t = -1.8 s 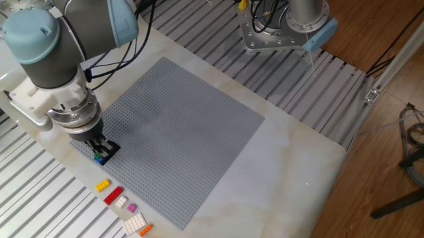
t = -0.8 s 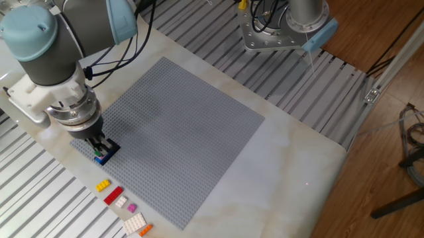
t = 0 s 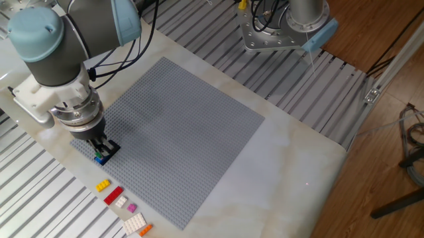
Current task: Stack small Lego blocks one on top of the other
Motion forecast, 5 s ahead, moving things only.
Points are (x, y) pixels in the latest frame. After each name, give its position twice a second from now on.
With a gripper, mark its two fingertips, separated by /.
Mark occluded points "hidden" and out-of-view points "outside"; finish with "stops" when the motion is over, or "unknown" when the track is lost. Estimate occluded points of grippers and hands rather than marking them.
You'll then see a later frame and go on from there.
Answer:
gripper: (103, 152)/(103, 152) (105, 151)/(104, 151) (105, 152)/(104, 152) (107, 148)/(107, 148) (107, 149)/(107, 149) (105, 152)/(102, 150) (112, 160)/(97, 150) (111, 161)/(96, 152) (108, 161)/(95, 152) (105, 161)/(94, 154) (103, 173)/(93, 165)

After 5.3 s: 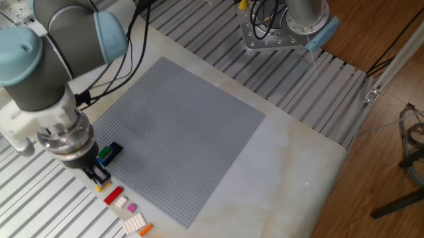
gripper: (103, 185)/(94, 176) (103, 192)/(95, 183) (104, 189)/(97, 183) (104, 180)/(101, 176) (102, 178)/(99, 175) (101, 177)/(97, 174) (98, 177)/(95, 173) stops

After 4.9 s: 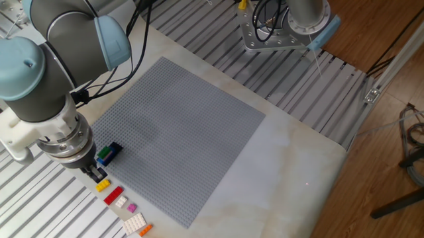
gripper: (95, 176)/(93, 173) (95, 179)/(94, 177) (95, 184)/(94, 182) (96, 185)/(94, 182) (96, 186)/(92, 181) (96, 187)/(90, 182) (94, 187)/(89, 181) (92, 184)/(86, 177) (96, 185)/(90, 177) (101, 184)/(95, 176) (103, 188)/(96, 179)

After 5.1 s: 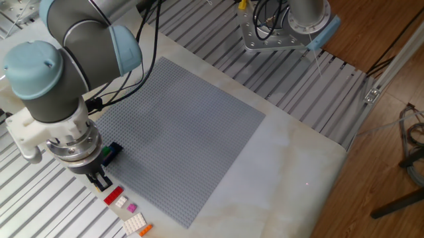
yellow Lego brick: (103, 185) (103, 185) (102, 185) (102, 184) (101, 183) (97, 177) (92, 166) (92, 158) (94, 153) (97, 153) (100, 152)
gripper: (103, 189)/(96, 180) (104, 191)/(97, 182) (105, 190)/(99, 182) (105, 187)/(102, 182) (103, 183)/(103, 183) (98, 176)/(98, 175) (94, 165)/(94, 165) (94, 154)/(94, 153) (98, 150)/(98, 150) stops

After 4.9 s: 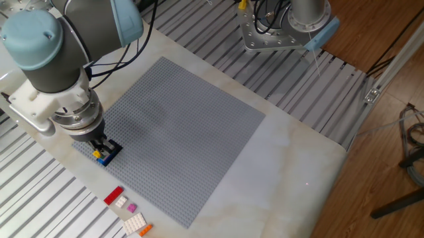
gripper: (101, 150)/(101, 150) (102, 150)/(101, 150) (102, 150)/(102, 150) (103, 150)/(102, 150) (104, 151)/(104, 151) (103, 151)/(102, 151) (103, 157)/(103, 157) (108, 158)/(98, 151) (106, 156)/(89, 146) (101, 150)/(90, 142) (83, 135)/(83, 135)

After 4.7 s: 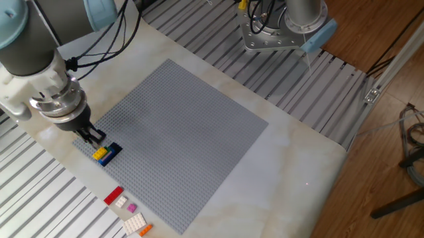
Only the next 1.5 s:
gripper: (96, 145)/(90, 140) (76, 131)/(75, 131) (59, 126)/(59, 126) (54, 125)/(54, 125)

